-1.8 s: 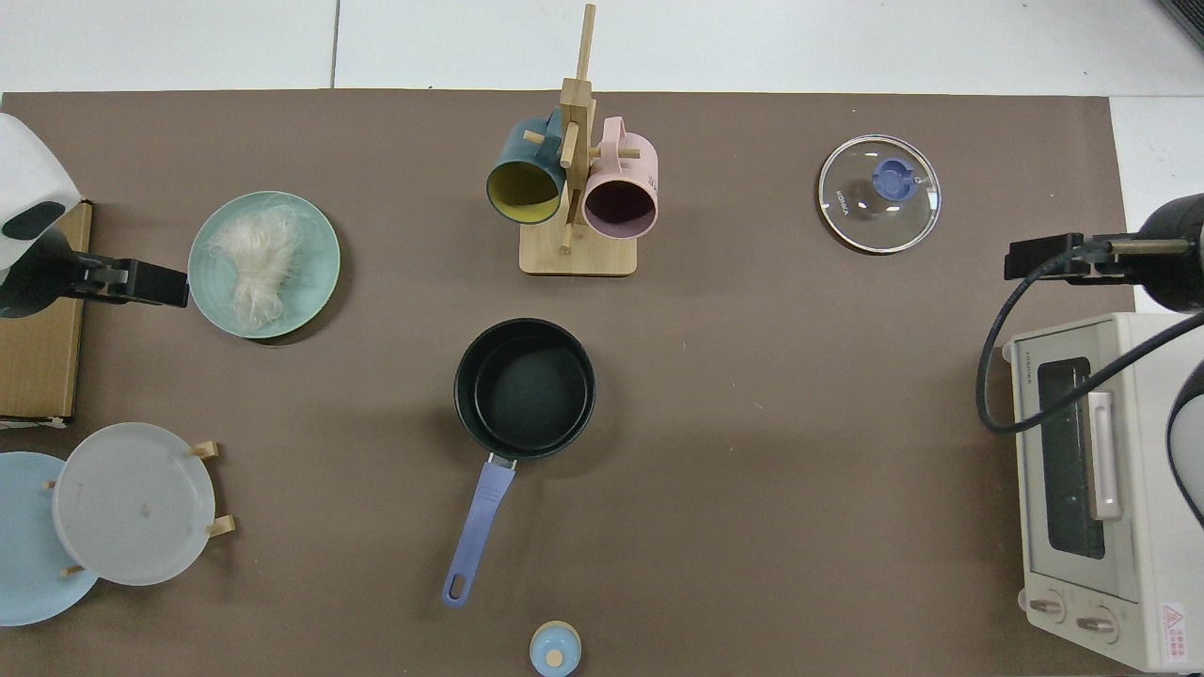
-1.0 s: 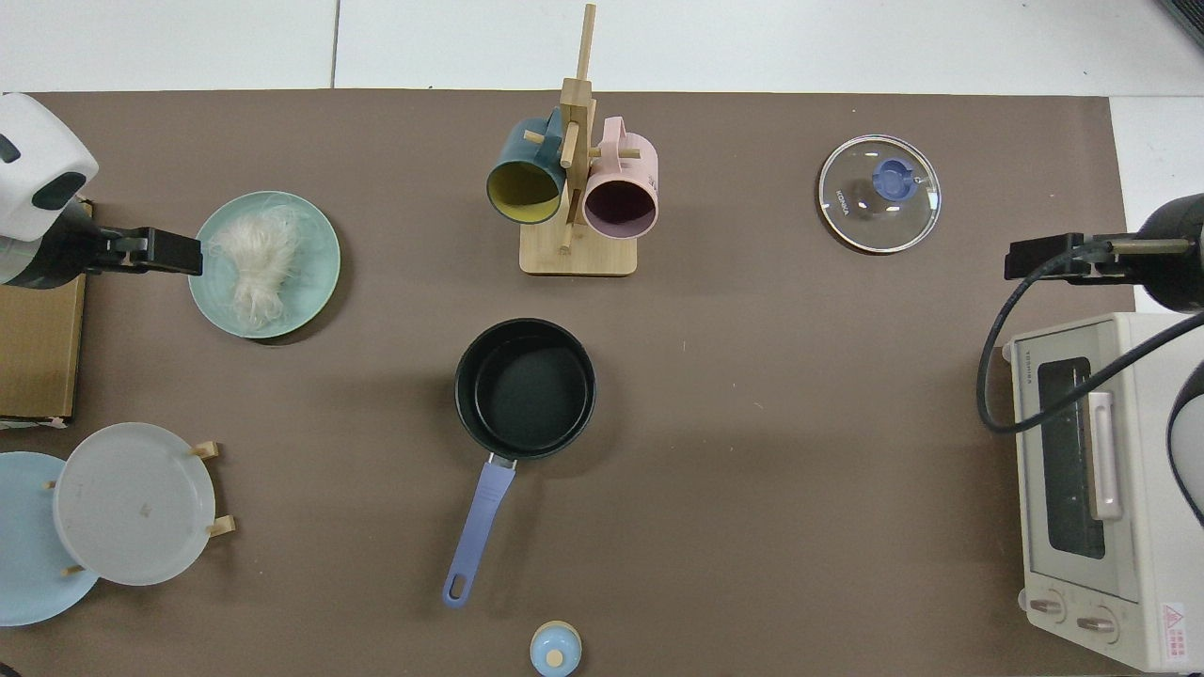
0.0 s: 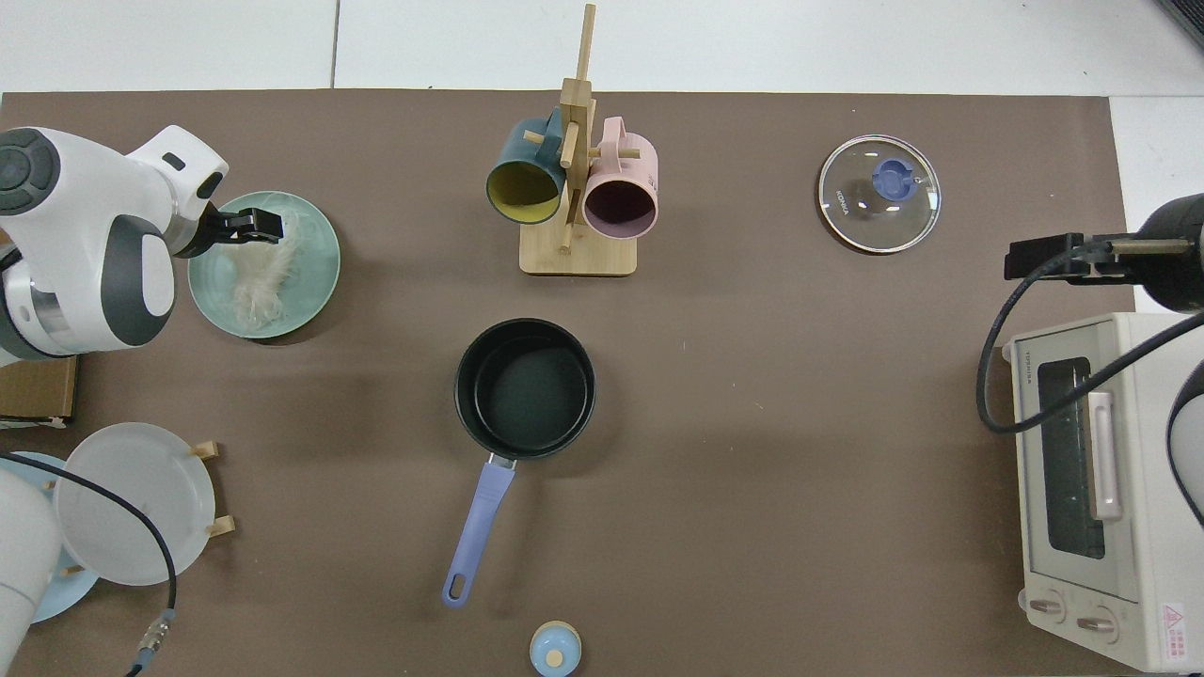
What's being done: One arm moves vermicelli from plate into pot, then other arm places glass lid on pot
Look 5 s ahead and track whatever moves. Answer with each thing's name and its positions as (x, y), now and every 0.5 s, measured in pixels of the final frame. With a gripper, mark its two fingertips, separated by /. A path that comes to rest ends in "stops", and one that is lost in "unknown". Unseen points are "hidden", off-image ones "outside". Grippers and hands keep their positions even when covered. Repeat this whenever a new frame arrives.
white vermicelli bundle: (258, 263) (258, 263) (258, 266) (242, 262) (277, 283) (395, 340) (471, 384) (508, 406) hidden hidden (515, 382)
robot's left gripper: (271, 235)/(200, 243) (295, 254)/(229, 265) (291, 261)/(254, 268) (273, 256)/(239, 262) (296, 261)/(257, 267) (420, 307)/(382, 316) (506, 371)/(469, 379) (515, 378)/(481, 386) (533, 364)/(501, 372) (543, 343)/(474, 360) (396, 283)/(316, 286)

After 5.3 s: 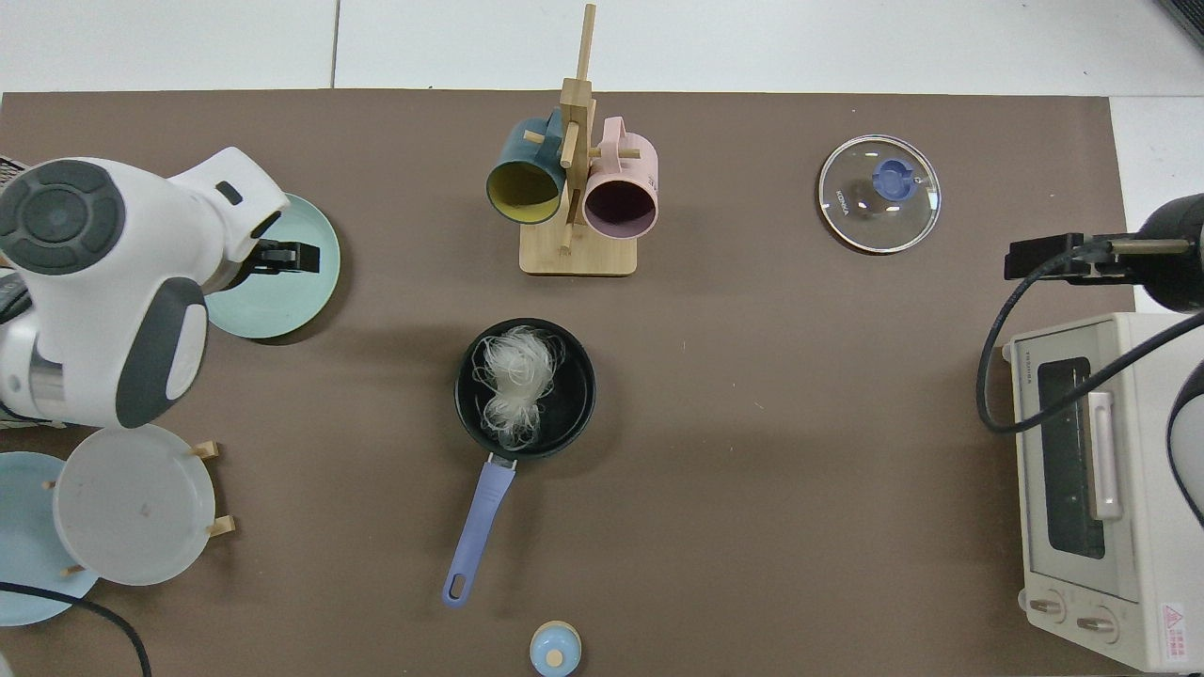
robot's left gripper: (302, 263)/(218, 260) (210, 269)/(127, 267) (165, 268)/(70, 272) (145, 277)/(45, 282) (149, 288)/(49, 292) stops
robot's right gripper: (1126, 272)/(1021, 267) (1122, 272)/(1017, 267) (1123, 274)/(1018, 269) (1129, 281)/(1025, 275) (1104, 227)/(1006, 220) (1050, 191)/(963, 185) (987, 179)/(911, 174) (967, 173)/(895, 170) (946, 181)/(879, 179) (943, 178)/(877, 178) (920, 188)/(878, 189)

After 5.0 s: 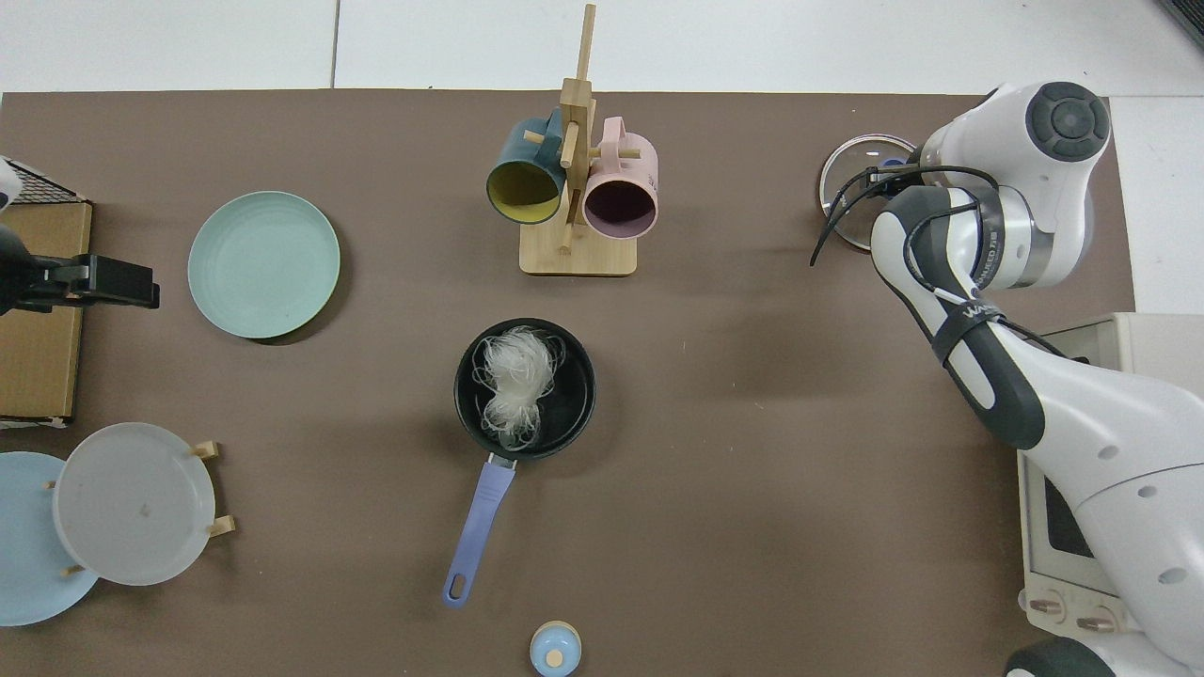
glass lid with blue knob: (879, 194) (883, 178) (917, 206) (848, 266) (726, 301) (627, 335) (549, 363) (532, 369) (525, 382) stops
robot's right gripper: (920, 188)/(878, 189) (920, 174)/(877, 175) (997, 205)/(942, 200) (887, 267)/(830, 255) (770, 307)/(715, 293) (653, 348)/(601, 333) (585, 365)/(537, 352) (565, 371)/(518, 360) (549, 386)/(502, 378) stops

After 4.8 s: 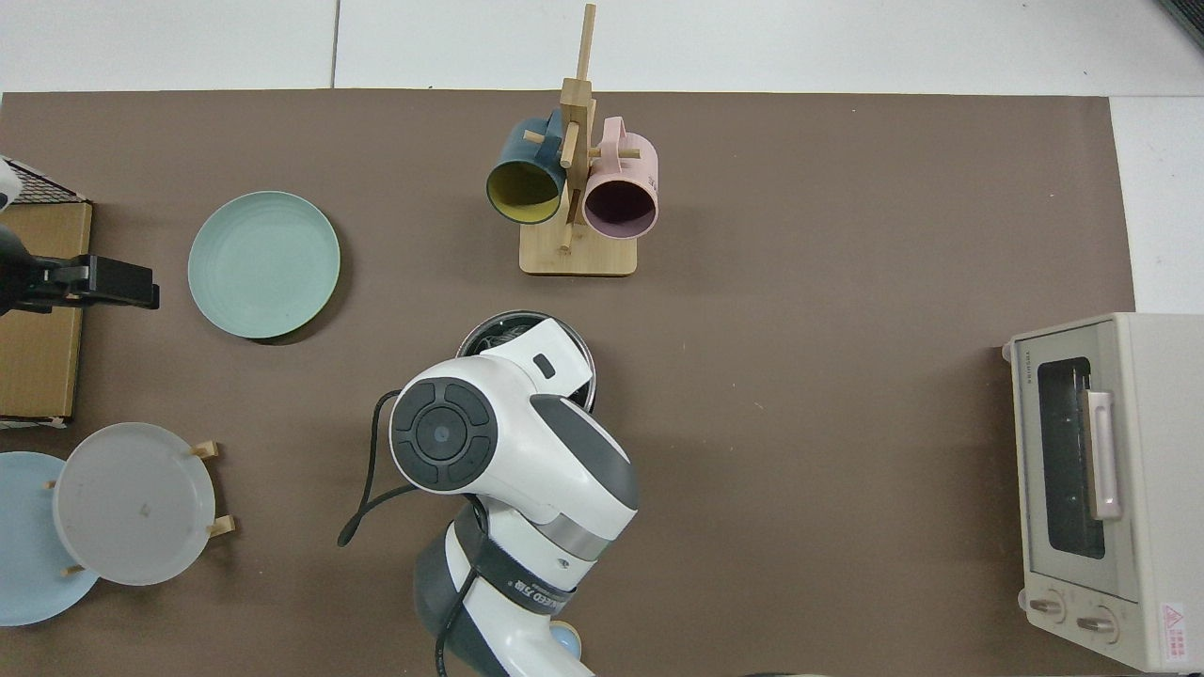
robot's right gripper: (551, 386)/(504, 378) (551, 391)/(505, 383) (556, 392)/(507, 383) (591, 366)/(515, 343) (835, 297)/(748, 269) (983, 282)/(890, 257) (1070, 328)/(970, 309) (1091, 351)/(990, 338) (1114, 321)/(1009, 308) stops

